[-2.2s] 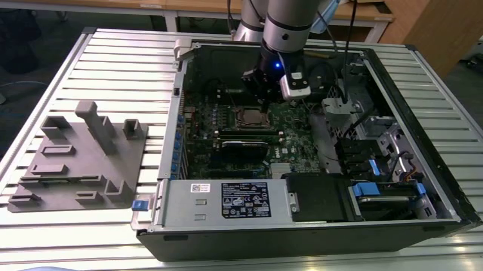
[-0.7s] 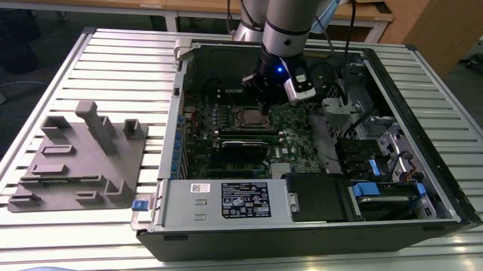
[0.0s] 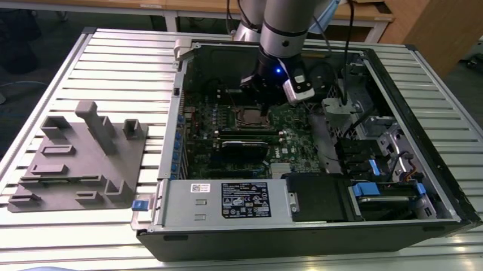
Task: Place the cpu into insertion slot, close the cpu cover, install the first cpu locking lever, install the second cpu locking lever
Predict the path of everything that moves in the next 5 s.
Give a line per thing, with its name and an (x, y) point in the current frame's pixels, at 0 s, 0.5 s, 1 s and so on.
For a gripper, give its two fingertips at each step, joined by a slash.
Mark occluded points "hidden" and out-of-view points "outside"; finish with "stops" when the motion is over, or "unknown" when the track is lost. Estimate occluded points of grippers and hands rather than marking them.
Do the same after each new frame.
metal cpu locking lever: (266, 118) (266, 118) (266, 118) (265, 118) (265, 118) (264, 119) (262, 119) (260, 119) (259, 120) stops
gripper: (264, 113)/(264, 113) (262, 114)/(262, 114) (262, 114)/(262, 114) (262, 114)/(262, 114) (262, 114)/(261, 114) (259, 114)/(259, 114) (254, 114)/(254, 114) (254, 114)/(253, 114) (251, 114)/(250, 114) stops

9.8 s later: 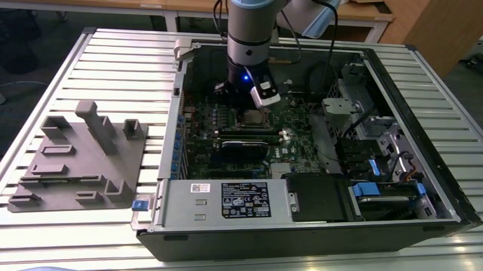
gripper: (241, 117)/(241, 117) (241, 117)/(241, 117) (241, 116)/(241, 116) (241, 115)/(241, 115) (242, 111)/(241, 111) (242, 108)/(242, 108) (242, 108)/(242, 108) (242, 108)/(242, 108) (244, 108)/(244, 108) (247, 108)/(246, 108) (250, 108)/(250, 108)

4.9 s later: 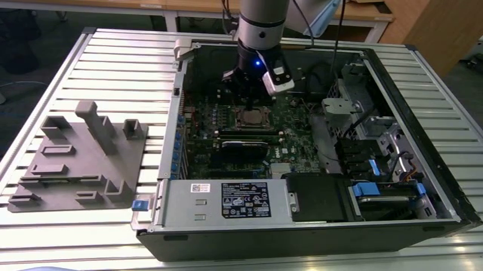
gripper: (249, 108)/(249, 108) (253, 108)/(253, 108) (255, 108)/(254, 108) (255, 107)/(255, 107) (255, 107)/(255, 107) (255, 107)/(255, 107) (255, 106)/(255, 106) (255, 104)/(255, 104) stops

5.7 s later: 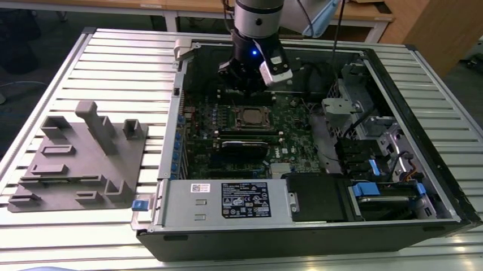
gripper: (247, 101)/(247, 101) (242, 102)/(242, 102) (239, 102)/(239, 102) (237, 102)/(237, 102) (236, 102)/(236, 102) (236, 100)/(236, 100) (236, 99)/(236, 99) (234, 100)/(234, 100) (230, 101)/(230, 101) (226, 101)/(226, 101) (225, 101)/(225, 101)

